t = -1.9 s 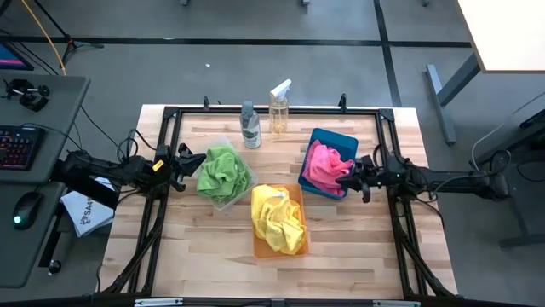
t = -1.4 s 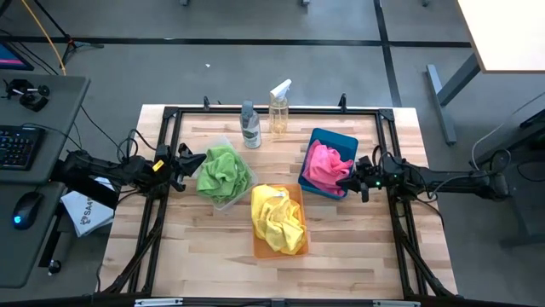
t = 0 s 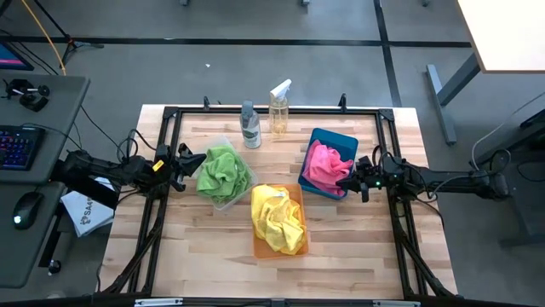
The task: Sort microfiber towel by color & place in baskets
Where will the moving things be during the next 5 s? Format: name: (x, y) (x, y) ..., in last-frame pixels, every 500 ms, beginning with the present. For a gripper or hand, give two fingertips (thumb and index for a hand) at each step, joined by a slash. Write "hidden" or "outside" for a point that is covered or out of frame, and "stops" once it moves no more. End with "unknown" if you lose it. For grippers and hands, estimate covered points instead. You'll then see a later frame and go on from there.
robot's left gripper: (207, 157)/(207, 157) (207, 157)/(207, 157) (207, 157)/(207, 157) (207, 157)/(207, 157) (207, 157)/(207, 157) (205, 156)/(205, 156) (212, 188)/(212, 188) stops

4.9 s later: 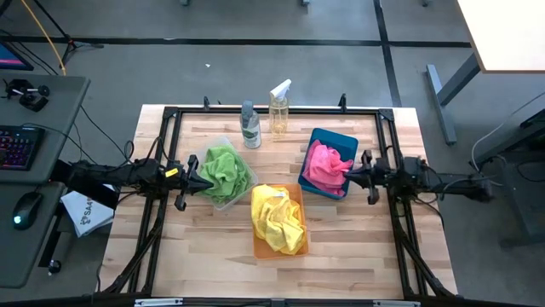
human hand: outside outside outside outside outside outside outside outside (0, 246)/(18, 233) (3, 212)/(28, 201) (3, 213)/(26, 199)

